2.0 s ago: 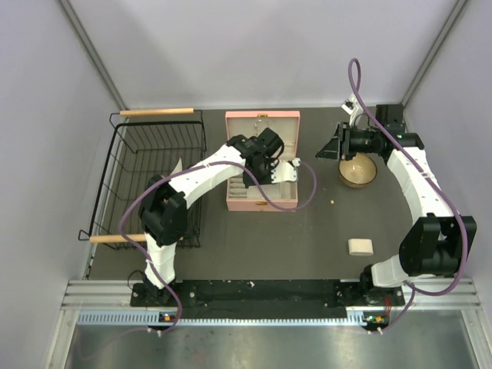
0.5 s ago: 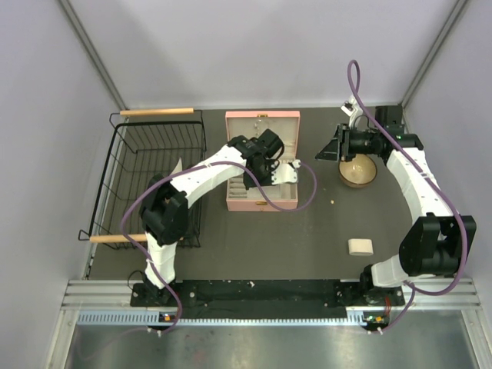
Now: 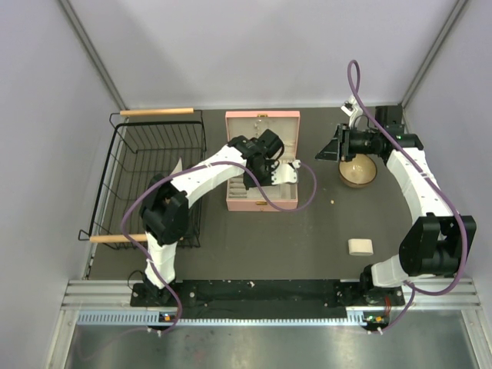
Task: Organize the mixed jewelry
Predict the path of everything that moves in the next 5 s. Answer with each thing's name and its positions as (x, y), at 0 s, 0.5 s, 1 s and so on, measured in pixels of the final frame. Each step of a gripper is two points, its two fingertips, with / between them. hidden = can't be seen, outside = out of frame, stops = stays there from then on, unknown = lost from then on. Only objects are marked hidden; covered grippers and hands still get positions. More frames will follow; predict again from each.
robot's left gripper: (253, 186)/(253, 187) (255, 185)/(255, 186) (256, 186)/(256, 186) (256, 186)/(256, 186) (255, 186)/(255, 186) (255, 187)/(255, 187) (256, 187)/(256, 187) (257, 199)/(257, 199) (257, 197)/(257, 197) (263, 180)/(264, 181) (264, 172)/(266, 178)
robot's right gripper: (315, 157)/(318, 156) (315, 157)/(318, 157) (315, 157)/(318, 157) (315, 158)/(318, 157) (315, 158)/(318, 158) (315, 158)/(318, 158) (315, 158)/(318, 158) (315, 158)/(318, 158) (316, 159)/(319, 159) (330, 183)/(336, 180) (337, 200)/(345, 196)

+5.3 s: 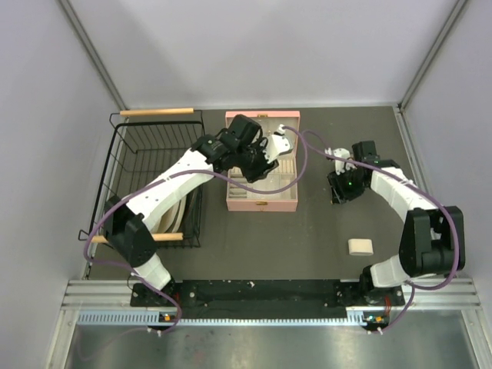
small gold earring: (332, 202) (332, 202) (332, 202) (332, 202) (332, 202) (332, 202) hidden (311, 184) (308, 182) (302, 178) (300, 172)
robot's left gripper: (261, 167)/(265, 177) (257, 164)/(262, 174) (255, 163)/(260, 173) (254, 161)/(259, 171) (251, 162)/(256, 172) (250, 162)/(255, 172) (253, 167)/(257, 177) (269, 174)/(270, 185) (289, 179)/(289, 192) (275, 166)/(279, 178) (280, 154)/(281, 168)
robot's right gripper: (334, 202)/(341, 198) (329, 200)/(337, 197) (330, 204)/(336, 201) (330, 203)/(335, 201) (331, 203)/(334, 202) (332, 203)/(333, 202) (330, 202)/(331, 202) (314, 185)/(314, 185) (305, 187)/(305, 187) (302, 178)/(302, 178) (300, 169)/(300, 169)

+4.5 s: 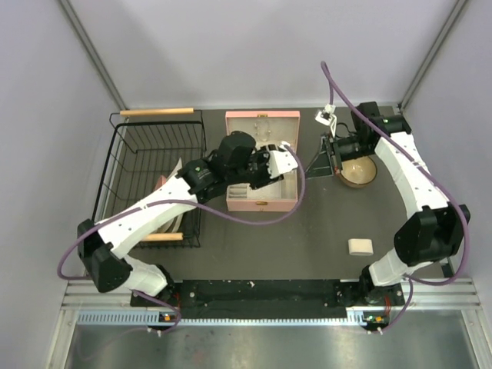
small gold earring: (301, 178) (300, 172) (299, 166) (294, 156) (291, 155) (290, 157) (288, 158) (288, 160) stops
robot's left gripper: (273, 164)/(277, 176) (282, 156)/(282, 170) (292, 169)/(291, 175) (291, 165)/(289, 168) (285, 159)/(284, 161) (287, 160)/(285, 161) stops
robot's right gripper: (302, 177)/(302, 177) (300, 169)/(300, 169) (300, 165)/(300, 165) (295, 154)/(294, 154) (288, 154)/(288, 154) (286, 156)/(286, 156) (286, 158)/(286, 158) (287, 159)/(287, 159) stops

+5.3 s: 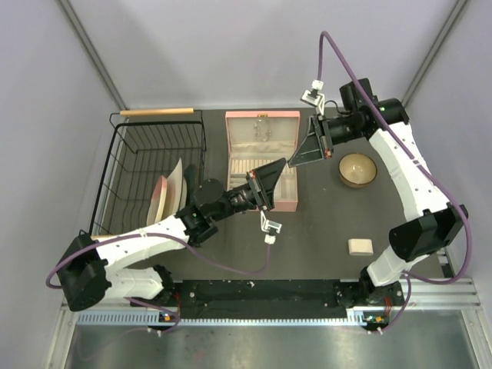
small gold earring: (288, 165) (289, 169) (291, 170) (309, 188) (325, 204) (328, 209) stops
robot's left gripper: (285, 161)/(285, 161) (281, 163)/(281, 163) (259, 127)/(261, 139) (237, 148)/(241, 161) (232, 149)/(238, 160) (235, 157)/(240, 167) (235, 159)/(240, 168) (235, 160)/(240, 170) (234, 163)/(239, 172) stops
robot's right gripper: (288, 165)/(288, 165) (289, 168)/(288, 168) (291, 169)/(291, 169) (311, 182)/(311, 182) (327, 206)/(328, 206) (330, 209)/(330, 209) (328, 209)/(331, 208) (327, 205)/(330, 204) (327, 200)/(329, 198) (326, 206)/(328, 204) (326, 207)/(329, 205)

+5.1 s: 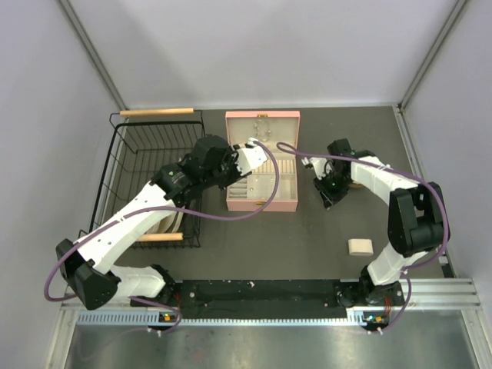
small gold earring: (327, 208) (327, 208) (327, 208) (327, 208) (327, 208) (327, 208) hidden hidden (296, 164) (292, 148) (292, 143)
robot's left gripper: (232, 164)/(237, 173) (232, 164)/(237, 173) (232, 165)/(237, 174) (232, 165)/(236, 174) (231, 166)/(236, 175) (231, 166)/(235, 175) (230, 166)/(234, 175) (235, 166)/(240, 175) (250, 150)/(254, 159) (251, 144)/(255, 155) (275, 142)/(277, 157)
robot's right gripper: (326, 207)/(329, 204) (326, 209)/(328, 207) (325, 208)/(328, 206) (326, 211)/(328, 208) (326, 211)/(328, 208) (326, 211)/(328, 209) (327, 208)/(327, 208) (317, 197)/(317, 197) (295, 156)/(295, 156) (292, 147)/(292, 147) (292, 144)/(292, 144)

